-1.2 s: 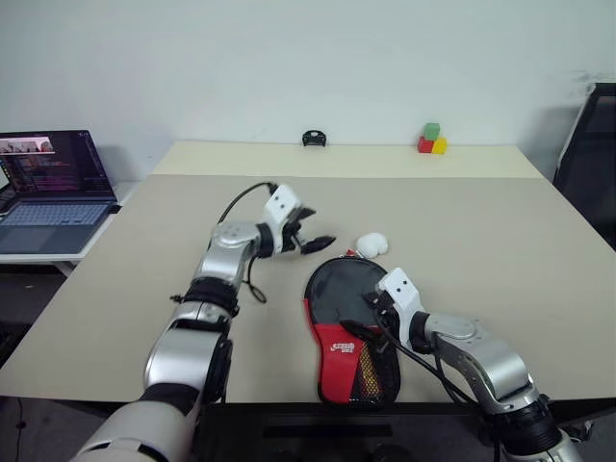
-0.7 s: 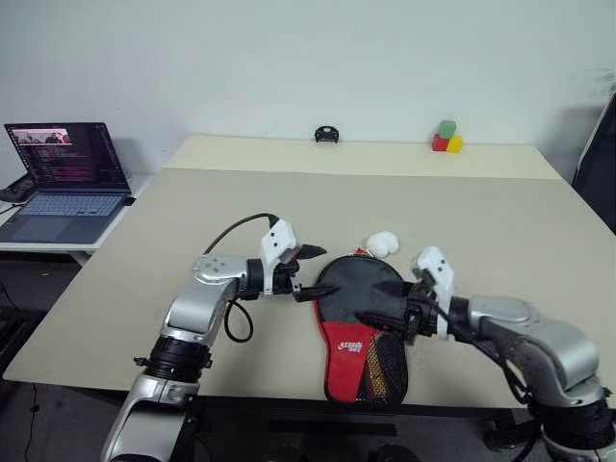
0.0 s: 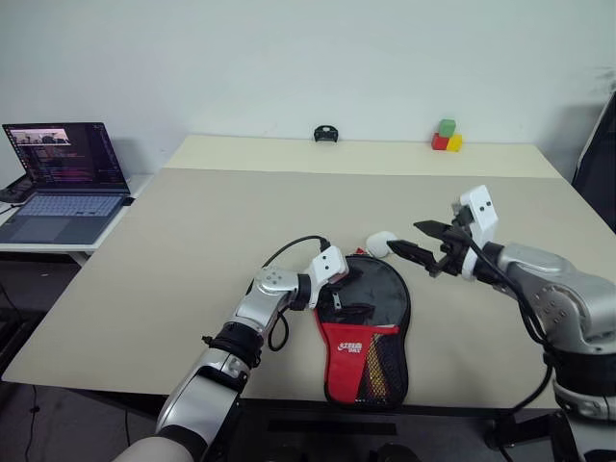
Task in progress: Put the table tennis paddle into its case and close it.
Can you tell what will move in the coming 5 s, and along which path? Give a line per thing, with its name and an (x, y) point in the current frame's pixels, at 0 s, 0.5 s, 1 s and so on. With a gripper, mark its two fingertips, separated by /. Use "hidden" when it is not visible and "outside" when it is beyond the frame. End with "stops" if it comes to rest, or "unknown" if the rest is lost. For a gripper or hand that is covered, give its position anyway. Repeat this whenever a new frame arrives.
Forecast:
red and black paddle case: (363, 328) (364, 328) (362, 328) (360, 327) (359, 327) (358, 327) (360, 330) (365, 336) (369, 341) stops
white plush zipper charm: (382, 244) (383, 244) (381, 244) (379, 244) (388, 245) (414, 258) (441, 308) (457, 383) (446, 426) (423, 460) (411, 455)
right gripper: (413, 224)/(386, 243) (383, 224)/(358, 235) (381, 229)/(362, 237) (377, 233)/(364, 242) (381, 236)/(377, 244) (405, 248)/(402, 256) (431, 297)/(426, 302) (446, 370)/(440, 377) (439, 415)/(433, 424) (420, 452)/(414, 460) (426, 384)/(416, 397)

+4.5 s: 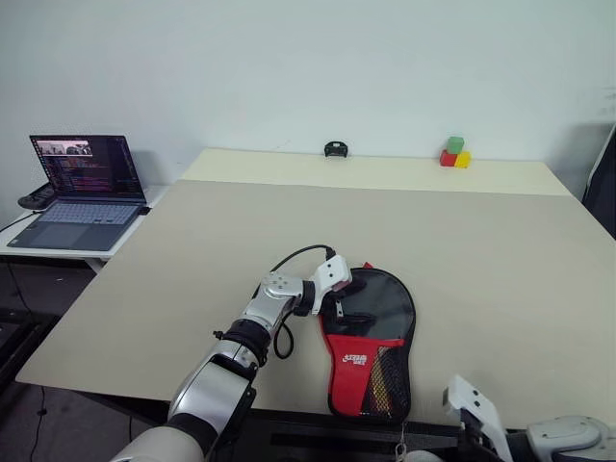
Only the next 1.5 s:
white plush zipper charm: (423, 460) (411, 455) (399, 449) (386, 449)
right gripper: (420, 452)/(414, 460) (426, 384)/(416, 397) (431, 315)/(417, 334) (437, 251)/(420, 272)

